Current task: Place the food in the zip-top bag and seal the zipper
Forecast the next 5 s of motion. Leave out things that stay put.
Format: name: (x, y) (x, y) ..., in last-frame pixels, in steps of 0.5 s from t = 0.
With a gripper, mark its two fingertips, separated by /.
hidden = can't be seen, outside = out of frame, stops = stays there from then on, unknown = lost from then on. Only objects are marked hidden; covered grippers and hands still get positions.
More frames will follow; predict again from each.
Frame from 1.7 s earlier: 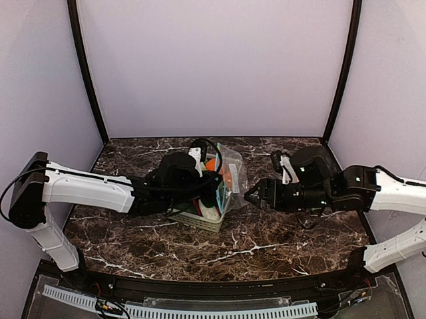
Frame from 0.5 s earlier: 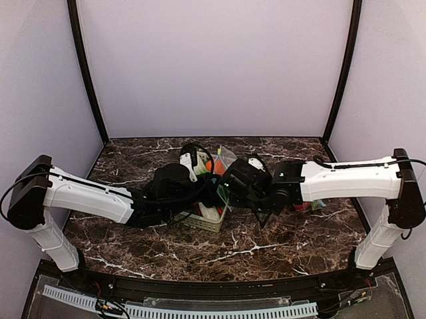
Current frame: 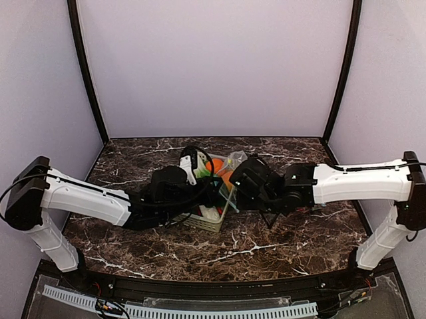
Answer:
clear zip-top bag with blue zipper: (234, 181) (234, 193) (233, 202) (232, 204) (230, 205) (230, 210) (229, 213) (226, 207) (221, 193) (225, 185) (222, 187)
left gripper: (223, 194)/(221, 198) (226, 185)/(218, 194) (226, 184)/(215, 195) (221, 189)/(212, 199) (217, 194)/(209, 204) (216, 198)/(206, 205) (214, 200)/(204, 205) (206, 206)/(203, 209) (209, 198)/(207, 201) (215, 190)/(213, 193) (216, 191)/(214, 194)
right gripper: (234, 198)/(236, 203) (235, 201)/(238, 206) (235, 204)/(239, 209) (234, 207)/(238, 212) (233, 210)/(236, 214) (232, 214)/(236, 218) (233, 214)/(236, 218) (235, 207)/(239, 212) (239, 196)/(247, 206) (236, 191)/(245, 204) (238, 183)/(246, 197)

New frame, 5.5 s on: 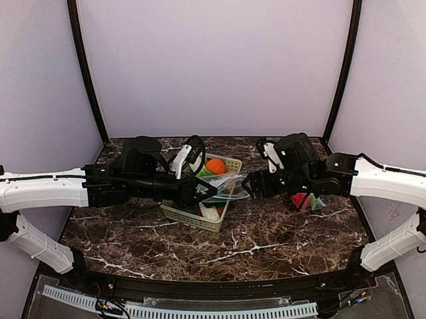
clear zip-top bag with blue zipper: (225, 187) (228, 190) (245, 191) (260, 195) (261, 197) (257, 199) (256, 201) (256, 201) (255, 202) (253, 202) (249, 206)
green avocado: (185, 207) (185, 207) (185, 207) (185, 207) hidden hidden hidden hidden hidden (216, 179) (248, 192)
left gripper: (218, 190)/(216, 193) (218, 190)/(216, 193) (220, 189)/(216, 194) (210, 189)/(205, 197) (194, 203)/(189, 212) (198, 201)/(190, 213) (200, 206)/(193, 215) (200, 203)/(192, 213) (205, 188)/(198, 199) (221, 176)/(214, 187) (251, 192)/(242, 203)
right gripper: (242, 183)/(249, 195) (248, 183)/(252, 189) (263, 181)/(266, 188) (277, 187)/(281, 193) (276, 189)/(280, 195) (274, 191)/(277, 198) (273, 193)/(276, 199) (273, 193)/(276, 199) (272, 192)/(275, 198) (270, 191)/(273, 198) (265, 188)/(267, 194)

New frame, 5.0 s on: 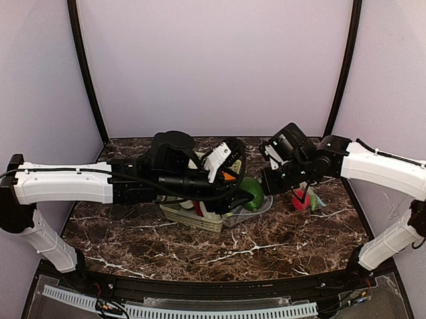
clear zip-top bag with blue zipper: (249, 207) (248, 207) (247, 205) (247, 205) (246, 205) (244, 203) (244, 198) (247, 195) (252, 192) (255, 193) (257, 191)
green avocado: (250, 193) (250, 195) (248, 202) (244, 204) (240, 205) hidden (194, 281) (195, 311) hidden hidden hidden
left gripper: (254, 193)/(244, 204) (254, 195)/(244, 206) (253, 200)/(243, 213) (251, 201)/(240, 214) (249, 200)/(238, 214) (237, 197)/(225, 210) (213, 192)/(202, 205) (201, 217)/(186, 227) (200, 274)/(178, 277) (194, 308)/(174, 309) outside
right gripper: (264, 188)/(267, 194) (262, 186)/(264, 192) (260, 183)/(262, 189) (258, 184)/(260, 189) (256, 186)/(258, 190) (253, 187)/(255, 192) (253, 186)/(256, 190) (257, 182)/(260, 187) (262, 179)/(264, 183) (266, 180)/(268, 185) (269, 177)/(271, 182)

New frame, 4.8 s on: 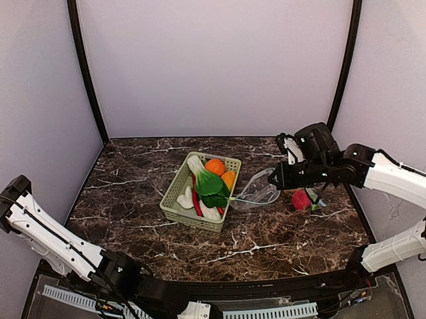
clear zip-top bag with blue zipper: (256, 191) (258, 190) (258, 189) (252, 200) (247, 205) (245, 207) stops
green avocado: hidden hidden (214, 280) (237, 201) (240, 205) hidden hidden hidden (242, 213) stops
left gripper: outside outside (222, 276)/(208, 292) (245, 203)/(234, 216) (249, 203)/(238, 216) (251, 206)/(240, 218) (253, 208)/(242, 219) (254, 206)/(241, 217) (255, 203)/(240, 216) (245, 202)/(230, 215) (230, 203)/(216, 213)
right gripper: (268, 177)/(270, 182) (269, 177)/(271, 181) (270, 176)/(272, 181) (261, 186)/(263, 191) (254, 189)/(256, 194) (250, 191)/(252, 196) (249, 193)/(252, 198) (251, 195)/(254, 200) (253, 198)/(256, 203) stops

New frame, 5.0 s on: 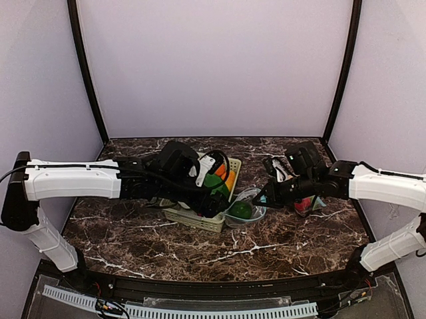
clear zip-top bag with blue zipper: (245, 208) (248, 207) (252, 206) (255, 205) (254, 207) (254, 210) (253, 213) stops
green avocado: (241, 211) (244, 209) (248, 208) (251, 207) (251, 209) (251, 212) (252, 215) stops
white garlic bulb: (186, 199) (186, 199) (186, 199) (186, 199) (186, 199) (186, 199) (186, 199) (186, 199) (182, 199) (179, 197) (174, 186)
green and white bok choy: (208, 181) (208, 181) (208, 181) (208, 181) (208, 181) (208, 181) (208, 181) (208, 181) (206, 186) (205, 185) (200, 191)
wrinkled white vegetable with green leaves: (210, 211) (210, 211) (210, 211) (210, 211) (210, 211) (210, 211) (210, 211) (210, 211) (203, 216) (201, 215) (189, 203)
red chili pepper: (196, 199) (196, 199) (196, 199) (196, 199) (196, 199) (196, 199) (196, 199) (196, 199) (192, 202) (190, 199) (185, 201)
left gripper: (230, 203)/(216, 213) (236, 200)/(224, 209) (241, 198)/(232, 205) (247, 195)/(240, 201) (229, 191)/(222, 197) (210, 187)/(204, 194) (192, 182)/(186, 191) (193, 186)/(185, 195) (191, 191)/(181, 197) (187, 188)/(178, 193) (182, 175)/(172, 182)
right gripper: (253, 199)/(256, 204) (261, 197)/(264, 201) (268, 194)/(271, 199) (276, 191)/(279, 196) (272, 194)/(275, 198) (268, 196)/(271, 200) (264, 198)/(267, 203) stops

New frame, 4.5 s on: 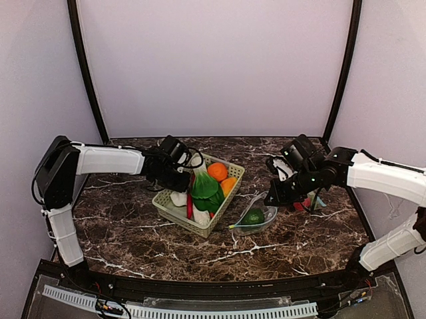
clear zip-top bag with blue zipper: (254, 215) (254, 215) (254, 215) (253, 215) (252, 215) (252, 215) (249, 214) (247, 213) (245, 211) stops
white garlic bulb: (179, 197) (174, 185) (172, 179) (190, 191) (190, 193) (187, 186) (215, 198) (238, 208) (244, 212) stops
green and white bok choy: (205, 185) (200, 192) (195, 197) stops
wrinkled white vegetable with green leaves: (201, 215) (188, 203) (177, 194) (175, 197) (173, 197) (173, 197) (173, 197) (173, 197) (173, 197) hidden hidden
red chili pepper: (190, 199) (185, 201) (181, 203) (178, 205) stops
left gripper: (187, 188)/(178, 193) (181, 174)/(172, 181) (178, 165)/(168, 175) (202, 181)/(192, 188) (201, 187)/(190, 193) (196, 179)/(185, 187) (224, 191)/(211, 199) (247, 201)/(232, 210) (252, 206)/(240, 215) (255, 208)/(243, 218) (253, 208)/(242, 218)
right gripper: (264, 200)/(267, 205) (264, 200)/(267, 205) (264, 200)/(267, 205) (264, 201)/(266, 205) (262, 201)/(265, 206) (262, 201)/(265, 206) (259, 199)/(262, 204) (256, 198)/(259, 203) (252, 197)/(255, 202) (251, 197)/(254, 202) (250, 200)/(253, 205)

